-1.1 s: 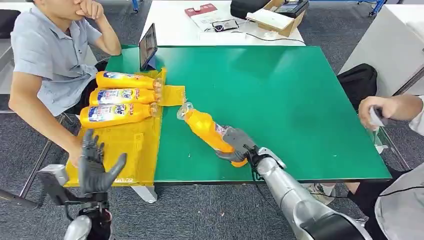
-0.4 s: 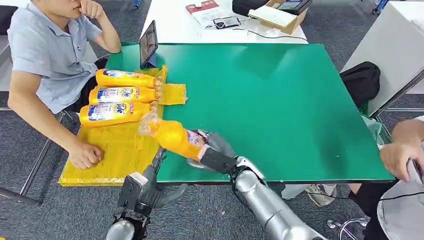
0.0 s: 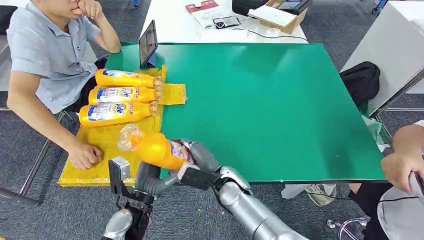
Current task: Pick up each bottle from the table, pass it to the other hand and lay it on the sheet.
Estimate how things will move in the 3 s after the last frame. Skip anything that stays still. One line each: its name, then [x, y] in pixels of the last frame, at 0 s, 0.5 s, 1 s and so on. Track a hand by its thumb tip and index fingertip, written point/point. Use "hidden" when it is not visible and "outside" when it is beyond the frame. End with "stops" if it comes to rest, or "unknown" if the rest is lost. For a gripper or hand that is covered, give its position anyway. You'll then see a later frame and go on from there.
orange detergent bottle: [159, 150] [157, 150] [149, 148] [144, 144] [123, 127] [129, 126] [142, 136]
left robot hand: [180, 175]/[158, 135] [179, 166]/[161, 127] [172, 161]/[152, 133] [160, 147]/[131, 130] [141, 135]/[110, 126] [135, 135]/[129, 113] [142, 144]/[150, 122]
right robot hand: [170, 171]/[176, 141] [165, 172]/[171, 141] [162, 176]/[162, 137] [159, 178]/[162, 132] [187, 161]/[188, 113] [196, 158]/[195, 112] [199, 159]/[197, 114]
left hand of person in blue shirt: [101, 156]/[95, 162] [102, 156]/[96, 162] [101, 154]/[95, 162] [93, 156]/[86, 166] [77, 168]/[73, 175] [69, 170]/[70, 177] [60, 171]/[65, 177]
right hand of person in blue shirt: [74, 11]/[83, 13] [78, 13]/[83, 14] [89, 11]/[95, 13] [95, 6]/[103, 7] [100, 6]/[107, 7] stops
left hand of person in white shirt: [420, 174]/[409, 192] [421, 179]/[411, 197] [421, 169]/[416, 185] [417, 143]/[410, 162] [404, 131]/[395, 148] [393, 123]/[385, 139] [388, 120]/[382, 137]

